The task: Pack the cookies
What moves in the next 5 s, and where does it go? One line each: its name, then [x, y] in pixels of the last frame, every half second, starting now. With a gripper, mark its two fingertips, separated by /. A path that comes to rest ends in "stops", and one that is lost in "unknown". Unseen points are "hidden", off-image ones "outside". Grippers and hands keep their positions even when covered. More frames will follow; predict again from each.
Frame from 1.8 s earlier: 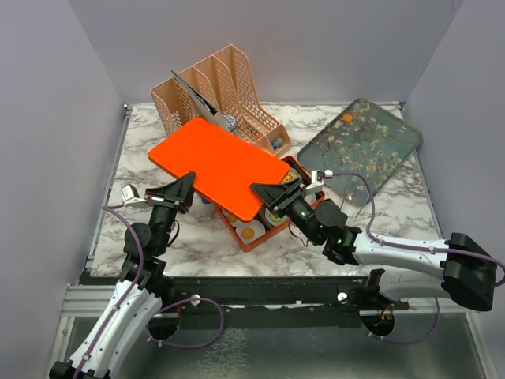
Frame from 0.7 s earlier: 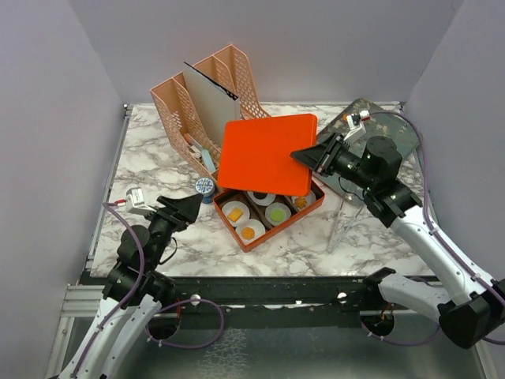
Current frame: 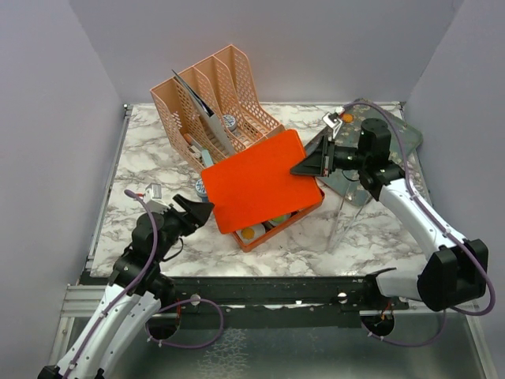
orange box lid: [262, 182] [263, 197] [264, 200] [264, 202] [265, 201] [265, 201] [264, 204] [257, 209] [252, 212] stops
orange box with cookies: [267, 205] [267, 205] [267, 205] [267, 205] [267, 205] [267, 205] [264, 208] [258, 213] [253, 216] stops
robot's left gripper: [200, 211]/[213, 204] [207, 227]/[219, 219] [211, 231]/[223, 221] [217, 227]/[226, 219] [222, 225]/[230, 216] [223, 225]/[231, 215] [220, 225]/[230, 216] [210, 227]/[222, 219] [204, 229]/[218, 220] [202, 228]/[218, 218] [204, 233]/[219, 223]
robot's right gripper: [291, 170]/[292, 171] [290, 182]/[291, 182] [293, 179]/[293, 180] [294, 178]/[299, 180] [301, 170]/[313, 171] [301, 180]/[312, 181] [301, 187]/[308, 188] [299, 196]/[302, 196] [293, 198]/[299, 199] [295, 205]/[305, 206] [299, 213]/[310, 214]

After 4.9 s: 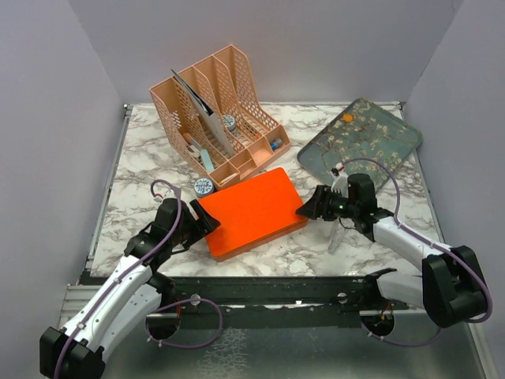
orange box lid: [252, 212] [252, 211] [252, 210] [252, 210] [252, 210] [252, 212] [255, 222] [255, 223] [255, 223] [257, 225] [261, 230]
orange box with cookies: [253, 216] [253, 215] [253, 214] [252, 214] [253, 214] [253, 216] [255, 226] [255, 227] [255, 227] [257, 229] [261, 234]
robot's left gripper: [203, 233]/[219, 223] [206, 234]/[221, 223] [206, 235]/[221, 224] [201, 230]/[216, 219] [192, 221]/[208, 210] [196, 218]/[211, 208] [200, 219]/[214, 209] [198, 217]/[213, 208] [198, 219]/[213, 210] [201, 220]/[215, 210] [206, 219]/[220, 210]
robot's right gripper: [297, 211]/[308, 212] [300, 215]/[309, 216] [299, 213]/[305, 215] [298, 214]/[302, 216] [296, 188]/[307, 188] [292, 202]/[300, 203] [298, 223]/[308, 224] [291, 188]/[301, 190] [287, 186]/[292, 187] [293, 190]/[297, 191] [304, 199]/[307, 199]

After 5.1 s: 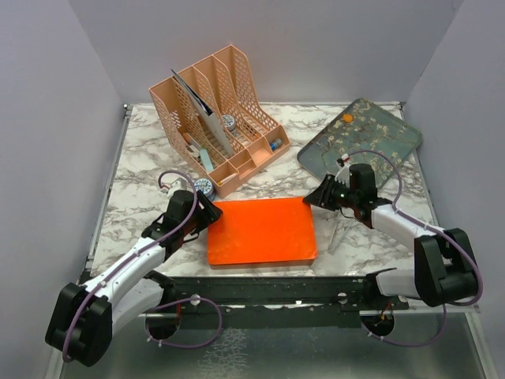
orange box lid: [262, 231] [262, 231] [262, 229] [254, 228] [245, 229] [240, 232] stops
orange box with cookies: [262, 235] [262, 235] [262, 233] [254, 232] [245, 233] [240, 236] stops
robot's left gripper: [206, 219]/[220, 210] [206, 218]/[220, 209] [209, 214]/[221, 208] [206, 211]/[219, 204] [193, 204]/[211, 197] [191, 193]/[211, 186] [191, 195]/[211, 191] [191, 198]/[212, 194] stops
robot's right gripper: [305, 200]/[309, 201] [309, 198]/[313, 199] [307, 197]/[310, 198] [298, 192]/[301, 192] [290, 203]/[293, 203] [292, 195]/[299, 194] [294, 204]/[296, 203] [291, 204]/[292, 204] [295, 210]/[295, 209] [293, 204]/[293, 204] [294, 205]/[294, 205]

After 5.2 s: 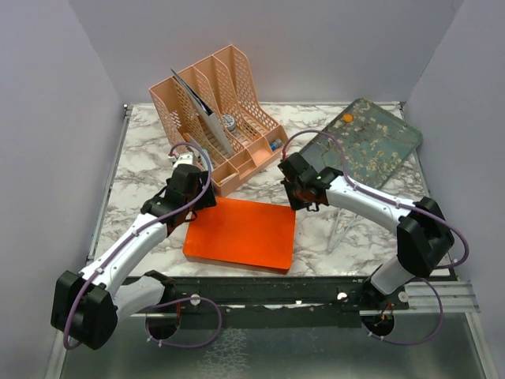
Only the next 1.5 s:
robot's left gripper: [191, 199]/[212, 195] [181, 190]/[205, 186] [150, 186]/[180, 183] [138, 195]/[168, 190]
robot's right gripper: [295, 205]/[296, 204] [329, 187]/[350, 189] [367, 178]/[397, 187] [382, 187]/[411, 196]

